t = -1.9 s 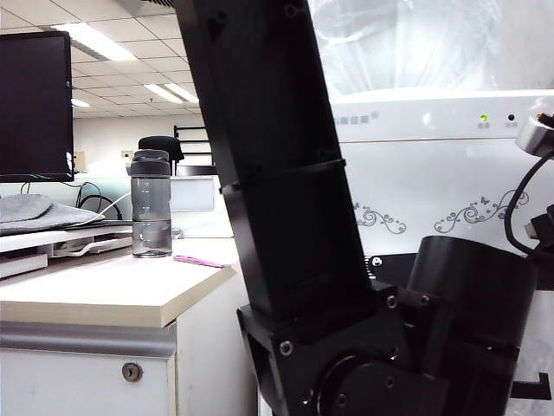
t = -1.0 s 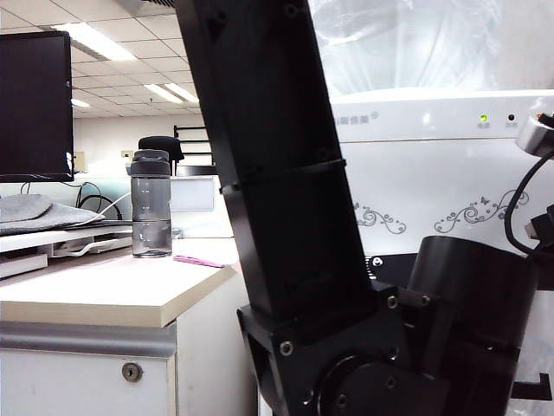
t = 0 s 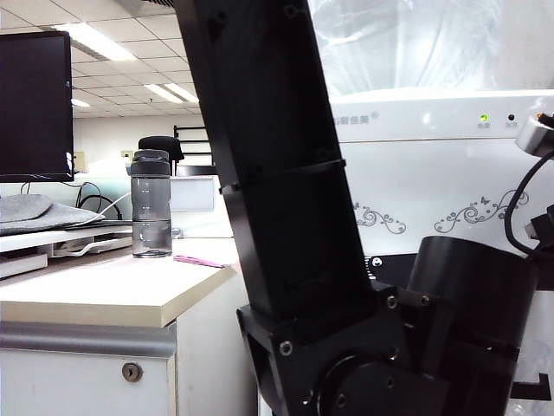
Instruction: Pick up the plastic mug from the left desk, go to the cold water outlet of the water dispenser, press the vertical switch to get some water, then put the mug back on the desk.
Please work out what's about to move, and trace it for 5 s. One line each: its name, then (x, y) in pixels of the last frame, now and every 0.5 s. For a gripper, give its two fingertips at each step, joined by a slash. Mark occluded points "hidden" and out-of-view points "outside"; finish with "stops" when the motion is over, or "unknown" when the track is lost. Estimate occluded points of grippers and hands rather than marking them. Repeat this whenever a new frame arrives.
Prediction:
clear textured plastic mug: (489, 399) (489, 399) (489, 399) (489, 401) (489, 401) (489, 401) (489, 401) (491, 403) (494, 405) (497, 407) (500, 411)
robot's left gripper: (416, 373)/(420, 374) (416, 374)/(420, 374) (416, 374)/(420, 374) (415, 375)/(420, 375) (415, 375)/(420, 376) (415, 375)/(420, 376) (415, 375)/(420, 376) (415, 375)/(420, 376) (415, 376)/(420, 376) (422, 386)/(427, 386) (424, 395)/(429, 396)
robot's right gripper: (512, 290)/(512, 290) (512, 290)/(512, 290) (512, 291)/(512, 291) (511, 292)/(511, 292) (512, 292)/(512, 292) (512, 292)/(512, 292) (511, 290)/(511, 290) (515, 250)/(515, 250) (523, 190)/(523, 190) (521, 134)/(521, 134) (530, 120)/(530, 120)

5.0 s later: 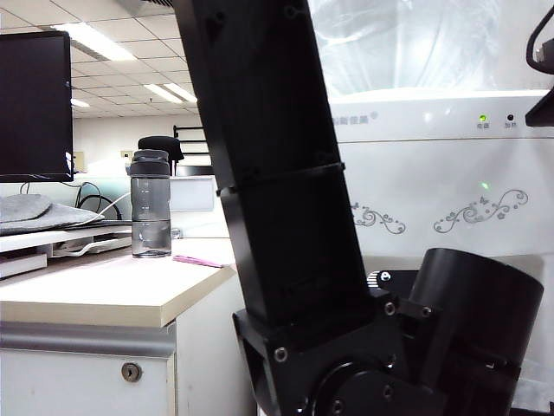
clear textured plastic mug: (500, 412) (502, 412) (505, 411) (507, 405) (508, 398) (511, 394) (511, 389) (515, 383) (518, 378) (521, 375) (524, 373)
robot's left gripper: (424, 396)/(429, 396) (424, 398)/(429, 399) (429, 394)/(434, 395) (432, 380)/(437, 381) (436, 367)/(441, 367) (438, 359)/(443, 360) (443, 348)/(448, 349) (445, 341)/(450, 342) (449, 333)/(454, 334) (453, 332)/(458, 332) (461, 325)/(466, 326)
robot's right gripper: (531, 121)/(531, 121) (542, 121)/(542, 121) (544, 122)/(544, 122) (544, 121)/(544, 121) (543, 120)/(544, 120) (544, 119)/(544, 119) (544, 119)/(544, 119) (543, 116)/(543, 116) (543, 116)/(543, 116) (542, 113)/(542, 113) (542, 111)/(542, 111)

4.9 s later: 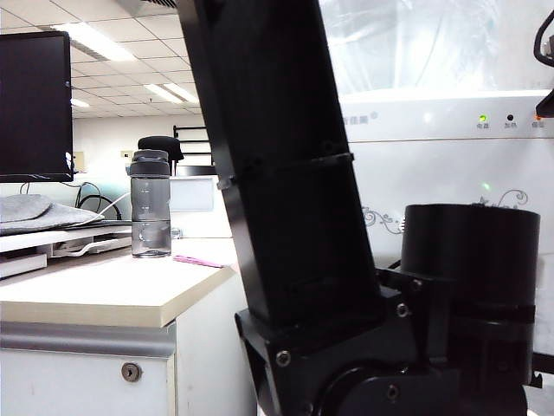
clear textured plastic mug: (524, 373) (524, 373) (525, 373) (525, 374) (526, 377) (528, 378) (532, 379) (540, 362) (547, 343) hidden hidden
robot's left gripper: (461, 325)/(466, 326) (461, 323)/(467, 324) (462, 321)/(468, 322) (468, 322)/(473, 324) (471, 324)/(476, 325) (471, 325)/(477, 327) (473, 326)/(478, 327) (521, 300)/(527, 301) (514, 287)/(520, 288) (519, 276)/(525, 277) (527, 247)/(533, 247)
robot's right gripper: (542, 112)/(542, 112) (542, 111)/(542, 111) (542, 111)/(542, 111) (542, 109)/(542, 109) (542, 109)/(542, 109) (542, 109)/(542, 109) (542, 109)/(542, 109) (542, 108)/(542, 108) (551, 101)/(551, 101) outside outside

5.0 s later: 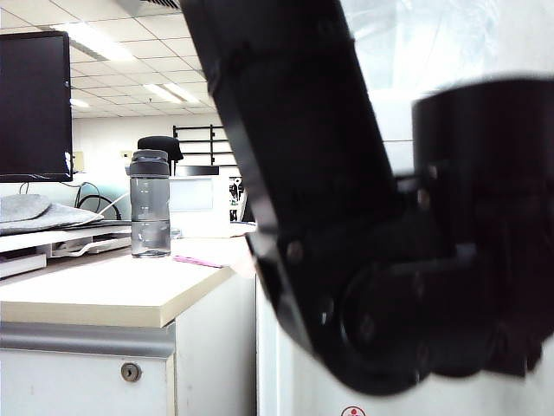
clear textured plastic mug: hidden hidden hidden hidden (550, 195) (547, 154) (540, 101) (504, 35) (444, 8) (293, 17) (188, 50)
robot's left gripper: (527, 245)/(533, 245) (538, 232)/(544, 232) (524, 215)/(530, 215) (515, 180)/(521, 179) (501, 158)/(507, 157) (485, 118)/(491, 116) (478, 84)/(484, 82) (433, 25)/(439, 23) outside (234, 12)/(238, 11) (136, 52)/(139, 51)

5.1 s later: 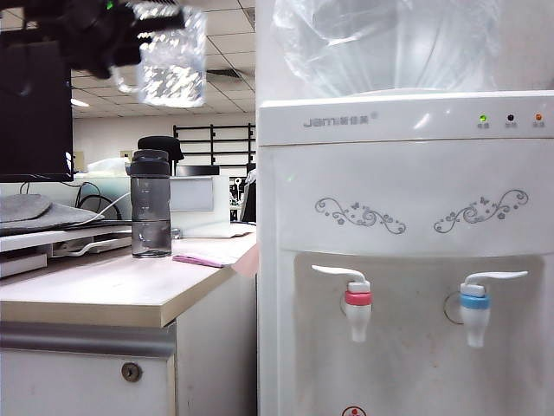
clear textured plastic mug: (166, 57) (138, 157) (126, 221) (121, 243) (119, 247) stops
robot's left gripper: (123, 63)/(127, 63) (93, 156)/(97, 155) (87, 220)/(91, 219) (78, 250)/(81, 249) (78, 250)/(82, 249) (77, 250)/(83, 249) (60, 252)/(81, 248) (44, 247)/(67, 243) (39, 161)/(43, 160) (43, 95)/(47, 95) outside

